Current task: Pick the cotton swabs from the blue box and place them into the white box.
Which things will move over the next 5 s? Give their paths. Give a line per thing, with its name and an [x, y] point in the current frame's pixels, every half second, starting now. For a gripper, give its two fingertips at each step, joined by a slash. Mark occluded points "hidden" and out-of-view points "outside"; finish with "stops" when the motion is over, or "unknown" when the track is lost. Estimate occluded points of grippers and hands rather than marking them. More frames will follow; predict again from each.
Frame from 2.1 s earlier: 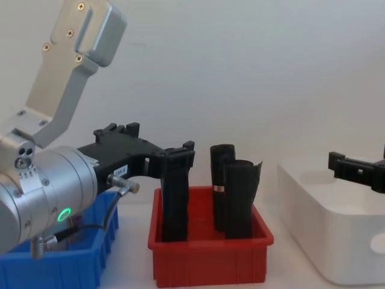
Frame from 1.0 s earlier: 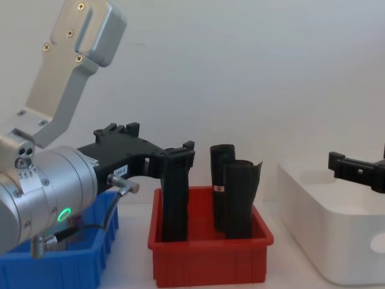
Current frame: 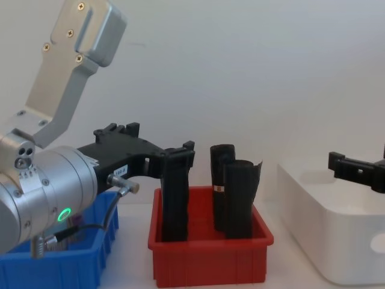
cotton swab jar with light blue lid: [51, 239] [51, 239] [51, 239] [51, 239] [51, 239] [51, 239] [51, 239] [55, 235] [67, 210] [91, 166] [123, 140]
left gripper: [134, 129]/[189, 149] [131, 132]/[185, 151] [97, 150]/[150, 166] [52, 173]/[104, 184] [19, 196]/[71, 204] [19, 211]/[68, 217] [27, 218]/[70, 222] [38, 214]/[70, 218] [49, 182]/[82, 188] [74, 137]/[107, 143] [108, 108]/[139, 113]

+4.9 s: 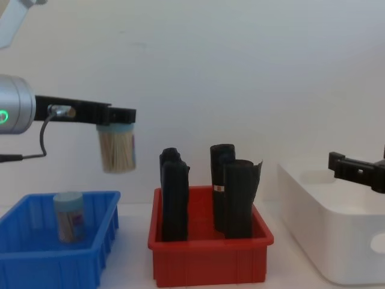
cotton swab jar with light blue lid: [116, 143] [146, 129] [161, 123] [166, 121] [167, 120] [167, 120] [166, 120] [165, 119] [164, 119] [165, 118] [186, 117]
left gripper: [101, 112]/[132, 116] [131, 94]/[162, 100] [147, 85]/[178, 92] [152, 83]/[183, 90] [154, 82]/[184, 89] [154, 82]/[185, 89] [153, 82]/[185, 89] [152, 81]/[185, 89] [150, 81]/[186, 89] [138, 79]/[191, 90] [138, 79]/[191, 90]
right gripper: [333, 161]/[384, 151] [333, 161]/[384, 151] [324, 160]/[377, 149] [282, 155]/[334, 141] [231, 145]/[282, 129] [192, 142]/[241, 126] [173, 141]/[219, 127] [158, 140]/[200, 129] [143, 140]/[182, 130] [144, 137]/[180, 129] [166, 138]/[200, 129]

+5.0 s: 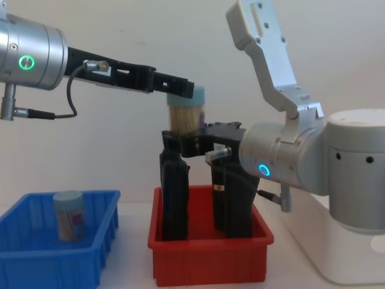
cotton swab jar with light blue lid: [186, 117] [242, 106] [318, 107] [365, 119] [367, 145] [364, 168] [371, 201] [378, 235] [380, 242] stops
left gripper: [138, 79]/[191, 90] [138, 79]/[191, 90] [138, 79]/[191, 90] [138, 79]/[191, 90] [138, 79]/[191, 90] [138, 79]/[191, 90] [138, 79]/[191, 90] [138, 79]/[191, 90] [138, 82]/[191, 92] [138, 102]/[189, 114] [138, 117]/[189, 135]
right gripper: [166, 138]/[200, 129] [220, 126]/[257, 119] [293, 127]/[333, 121] [339, 137]/[380, 131] [343, 161]/[383, 154] [339, 164]/[379, 159] [340, 149]/[382, 144] [341, 134]/[384, 129] [345, 125]/[384, 120] [342, 137]/[384, 131] [337, 153]/[384, 143]

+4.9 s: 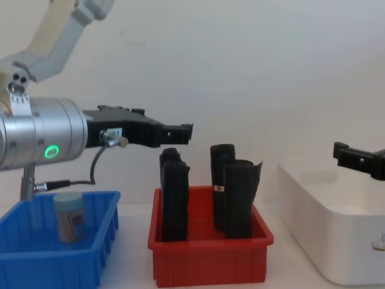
black garbage bag roll: [239, 207] [239, 207] [239, 207] [239, 207] [239, 207] [239, 207] [239, 207] [239, 207] [238, 207] [238, 207] [240, 187]
left gripper: [139, 114]/[188, 132] [135, 126]/[189, 146] [134, 128]/[189, 148] stops
right gripper: [337, 151]/[384, 141] [333, 161]/[384, 151] [333, 161]/[384, 151] [333, 161]/[384, 151] [332, 162]/[384, 151] [312, 173]/[364, 159] [275, 181]/[321, 164] [254, 182]/[295, 165] [237, 182]/[274, 165] [220, 182]/[253, 165] [220, 159]/[254, 144]

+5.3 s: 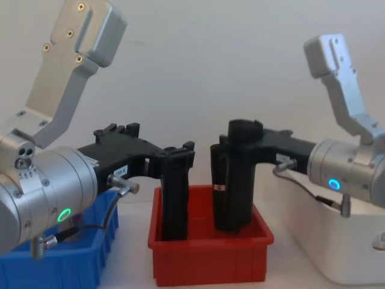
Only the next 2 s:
black garbage bag roll: [242, 173] [276, 130] [328, 108] [368, 157] [381, 228]
right gripper: [223, 142]/[257, 128] [259, 96]/[298, 82] [311, 73]/[354, 58] [340, 77]/[384, 64] [339, 85]/[384, 75]

